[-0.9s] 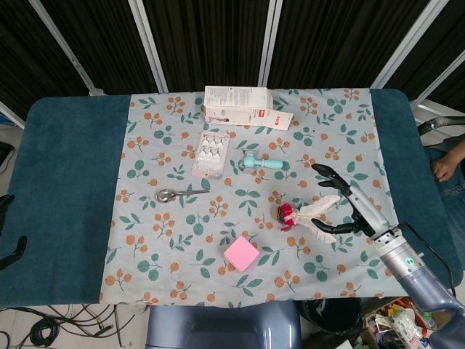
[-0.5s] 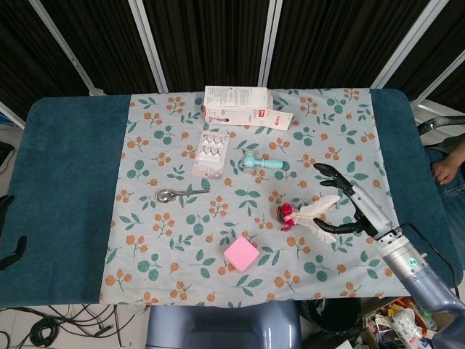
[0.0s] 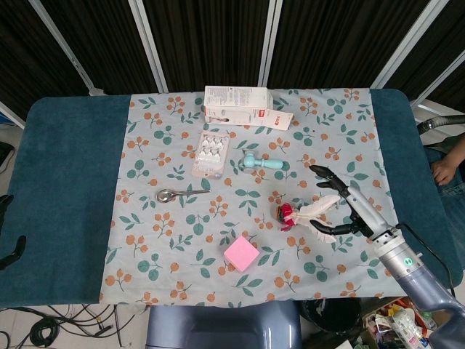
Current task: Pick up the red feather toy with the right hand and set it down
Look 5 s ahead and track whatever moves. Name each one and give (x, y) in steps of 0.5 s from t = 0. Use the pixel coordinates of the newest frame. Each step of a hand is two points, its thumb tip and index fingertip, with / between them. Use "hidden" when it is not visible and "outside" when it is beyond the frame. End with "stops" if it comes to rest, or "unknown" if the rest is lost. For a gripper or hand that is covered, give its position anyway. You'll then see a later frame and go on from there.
red shuttlecock toy with white feathers: (307, 217) (307, 217) (307, 217) (307, 217) (307, 217) (307, 217) (307, 217) (306, 216) (303, 215) (295, 211) (282, 208)
right robot hand: (311, 221)/(318, 185) (314, 225)/(323, 186) (321, 234)/(319, 200) (328, 237)/(321, 209) (332, 238)/(327, 217) (333, 236)/(331, 221) (331, 232)/(330, 223) (328, 230)/(327, 223) (323, 227)/(322, 222) (309, 219)/(309, 214) (282, 214)/(278, 207)

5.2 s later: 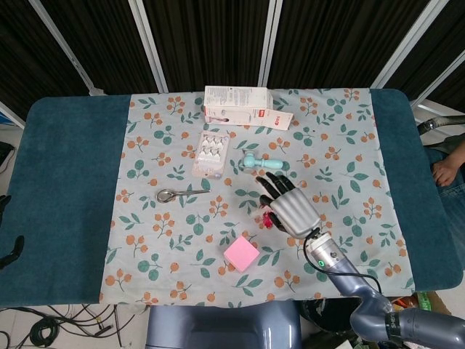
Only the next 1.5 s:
right robot hand: (270, 214)/(262, 205) (266, 217)/(247, 182) (307, 218)/(296, 176) (352, 222)/(349, 176)

